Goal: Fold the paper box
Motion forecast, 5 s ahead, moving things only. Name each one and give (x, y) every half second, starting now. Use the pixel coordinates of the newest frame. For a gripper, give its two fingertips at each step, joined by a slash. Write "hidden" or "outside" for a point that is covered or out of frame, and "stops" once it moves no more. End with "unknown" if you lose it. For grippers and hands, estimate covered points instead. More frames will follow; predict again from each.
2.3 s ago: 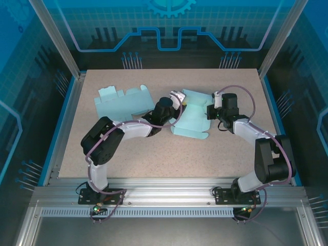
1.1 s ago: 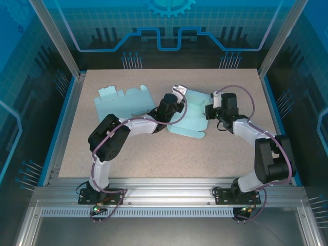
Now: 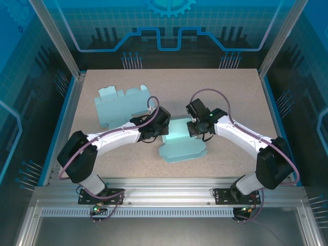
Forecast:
light blue paper box: (181, 139) (184, 141) (184, 140) (183, 138) (181, 136) (182, 139) (185, 142) (182, 142) (170, 134) (171, 134) (173, 133)
robot's left gripper: (162, 127)/(163, 127) (163, 138)/(164, 138) (163, 138)/(164, 138) (162, 137)/(163, 137) (162, 137)/(163, 137) (163, 137)/(164, 136) (162, 130)/(163, 130) (177, 125)/(179, 125) (156, 130)/(157, 130) (154, 127)/(155, 128) (166, 122)/(167, 123)
robot's right gripper: (195, 129)/(195, 129) (194, 134)/(196, 133) (193, 134)/(196, 132) (192, 132)/(195, 131) (192, 133)/(193, 132) (192, 136)/(198, 132) (190, 140)/(202, 134) (199, 143)/(217, 137) (194, 131)/(212, 128) (202, 126)/(222, 125) (206, 126)/(226, 126)

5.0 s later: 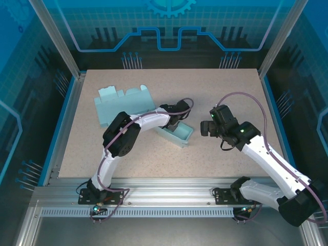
light blue paper box: (173, 133) (179, 137) (183, 140) (183, 140) (183, 140) (182, 141) (180, 141) (171, 133) (177, 133) stops
robot's left gripper: (166, 122)/(166, 123) (182, 123)/(184, 130) (179, 102)/(189, 119) (143, 118)/(164, 119) (152, 132)/(171, 129) (158, 130)/(177, 127) (167, 129)/(167, 129) (173, 116)/(173, 116) (184, 115)/(184, 122) (174, 102)/(178, 122) (140, 110)/(157, 121)
robot's right gripper: (206, 126)/(226, 126) (209, 126)/(230, 126) (208, 128)/(229, 128) (207, 132)/(227, 132) (208, 134)/(227, 134) (207, 134)/(227, 134) (208, 134)/(227, 134) (207, 133)/(227, 132) (206, 131)/(225, 131) (203, 131)/(222, 129) (201, 133)/(219, 130)

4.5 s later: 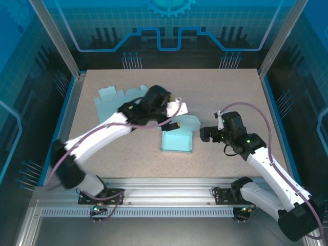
light blue paper box: (177, 133) (177, 133) (177, 133) (177, 133) (177, 133) (178, 132) (178, 130) (180, 129) (180, 127) (179, 126) (179, 124)
robot's left gripper: (173, 102)/(178, 122) (139, 110)/(157, 121) (136, 115)/(152, 121) (147, 119)/(160, 125) (152, 117)/(162, 122) (156, 120)/(162, 122) (163, 122)/(166, 123) (166, 118)/(167, 119) (164, 113)/(167, 113) (165, 114)/(168, 114) (166, 117)/(169, 117)
robot's right gripper: (203, 131)/(222, 129) (201, 133)/(219, 130) (198, 131)/(215, 127) (192, 128)/(205, 124) (191, 124)/(199, 121) (193, 123)/(198, 121) (195, 124)/(196, 123) (195, 119)/(195, 119) (193, 114)/(193, 114) (194, 116)/(194, 116) (194, 121)/(194, 121)

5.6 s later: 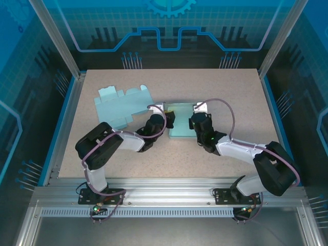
light blue paper box: (182, 121) (181, 120) (180, 121) (179, 124) (178, 128) (176, 131) (177, 132) (177, 132) (177, 132) stops
robot's left gripper: (170, 112)/(173, 112) (169, 110)/(172, 110) (168, 111)/(172, 111) (168, 115)/(173, 115) (165, 125)/(179, 128) (162, 134)/(177, 138) (153, 138)/(168, 141) (145, 128)/(161, 131) (149, 116)/(167, 117) (151, 122)/(169, 124) (150, 132)/(165, 133)
robot's right gripper: (197, 112)/(197, 112) (196, 110)/(196, 110) (194, 112)/(195, 113) (194, 120)/(196, 120) (193, 126)/(194, 126) (189, 128)/(193, 128) (185, 134)/(194, 132) (189, 135)/(209, 133) (198, 121)/(218, 121) (186, 124)/(204, 123) (185, 133)/(200, 133)

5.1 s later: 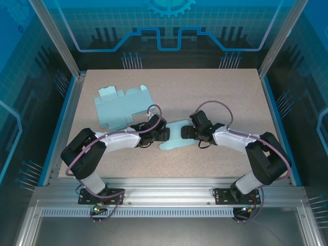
light blue paper box: (177, 135) (177, 135) (177, 135) (177, 135) (177, 135) (177, 135) (175, 130) (172, 127) (173, 136) (175, 138) (175, 138)
robot's left gripper: (150, 132)/(165, 133) (151, 126)/(166, 127) (148, 121)/(163, 122) (152, 126)/(165, 129) (171, 138)/(178, 153) (180, 135)/(182, 143) (179, 134)/(179, 134) (174, 123)/(174, 123) (174, 132)/(174, 132) (177, 127)/(179, 137) (171, 108)/(178, 127)
robot's right gripper: (185, 133)/(199, 133) (185, 131)/(202, 131) (194, 141)/(208, 142) (199, 151)/(207, 153) (201, 150)/(214, 154) (202, 149)/(215, 154) (203, 149)/(217, 154) (203, 140)/(219, 143) (201, 129)/(217, 131) (200, 131)/(216, 131) (202, 131)/(219, 130)

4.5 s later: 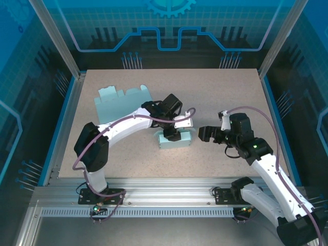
robot's left gripper: (177, 127)/(179, 137) (169, 108)/(177, 126) (137, 116)/(155, 124) (135, 119)/(149, 124) (146, 125)/(155, 131) (149, 127)/(157, 132) (149, 129)/(157, 135) (149, 130)/(156, 135) (151, 129)/(156, 133) (157, 130)/(158, 131) (161, 131)/(161, 131)
robot's right gripper: (200, 131)/(216, 131) (201, 131)/(219, 130) (194, 130)/(210, 128) (191, 127)/(204, 124) (189, 128)/(198, 124) (188, 129)/(197, 125) (189, 128)/(198, 125) (191, 135)/(200, 131) (191, 136)/(198, 134) (192, 136)/(195, 135) (192, 135)/(194, 135)

